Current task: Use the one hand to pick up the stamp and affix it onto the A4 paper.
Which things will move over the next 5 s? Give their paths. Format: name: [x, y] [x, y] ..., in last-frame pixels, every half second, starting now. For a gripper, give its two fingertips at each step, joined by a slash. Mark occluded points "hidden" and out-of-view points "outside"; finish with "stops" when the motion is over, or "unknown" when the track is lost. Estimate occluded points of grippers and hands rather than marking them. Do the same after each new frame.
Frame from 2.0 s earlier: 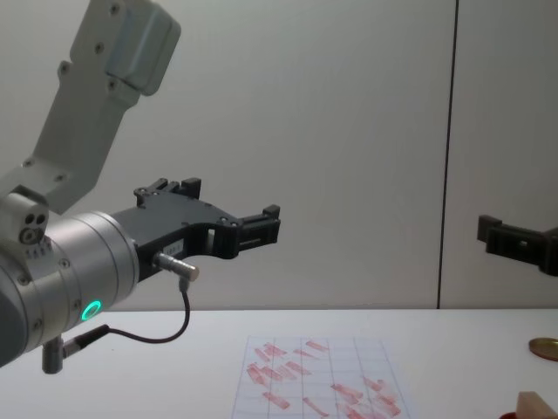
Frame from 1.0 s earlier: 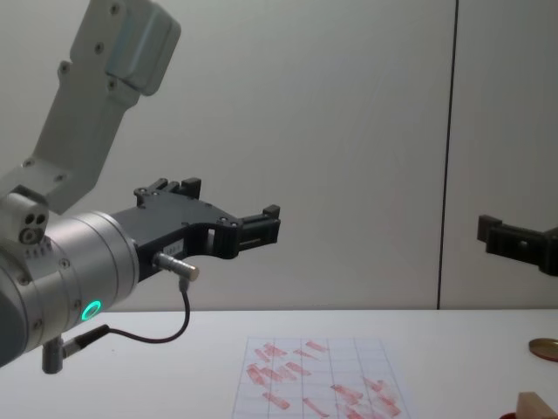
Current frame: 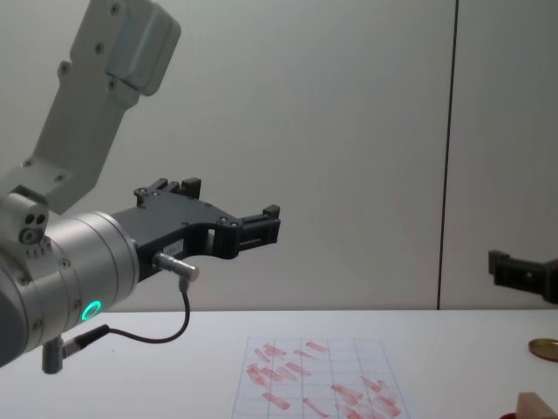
wooden block stamp: [535, 413] [535, 413] [535, 413] [535, 413] [535, 413] [535, 413] [535, 413] [535, 414] [534, 417] [525, 394] [504, 335]
robot's right gripper: [490, 262]/outside [498, 287]/outside [497, 327]/outside [497, 365]/outside [495, 391]/outside [503, 405]/[556, 399] [523, 410]/[542, 407] [526, 415]/[542, 413] outside outside [502, 346]/[519, 344]

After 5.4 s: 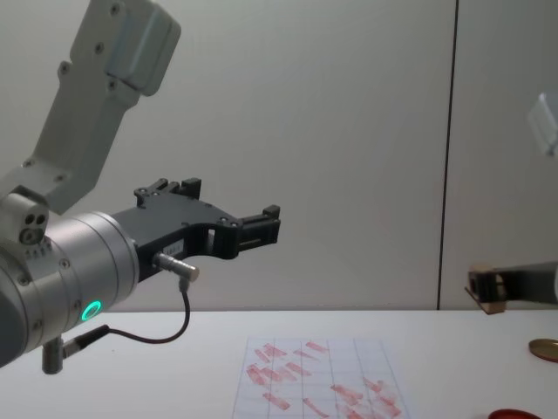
wooden block stamp: [487, 288] [444, 333] [418, 367] [401, 395] [396, 410] [396, 414] [395, 417] [396, 417] [399, 417] [391, 394] [385, 324]
robot's right gripper: [473, 281]/[490, 278] [429, 310]/[445, 307] [397, 380]/[413, 376] [386, 401]/[401, 397] [382, 405]/[398, 400] [385, 414]/[400, 410] outside outside outside [382, 417]/[397, 415] [366, 323]/[382, 321]

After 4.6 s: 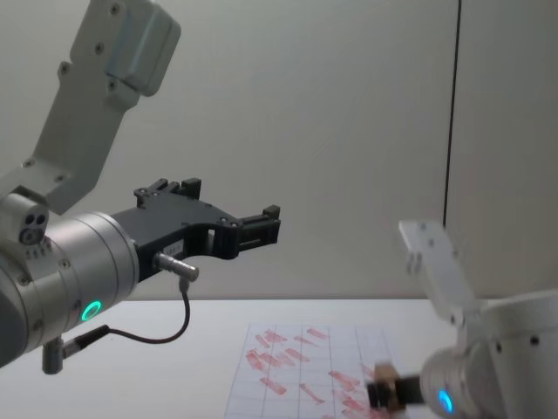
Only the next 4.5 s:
wooden block stamp: [389, 388] [385, 308] [429, 305] [491, 338] [525, 379] [528, 404] [531, 411] stops
robot's right gripper: [376, 397]/[392, 395] [368, 315]/[383, 313] [411, 307]/[427, 305] [480, 342]/[497, 340] [512, 385]/[529, 383] [503, 402]/[535, 398] [484, 397]/[549, 389] [478, 345]/[553, 337] [481, 287]/[556, 278] [484, 266]/outside

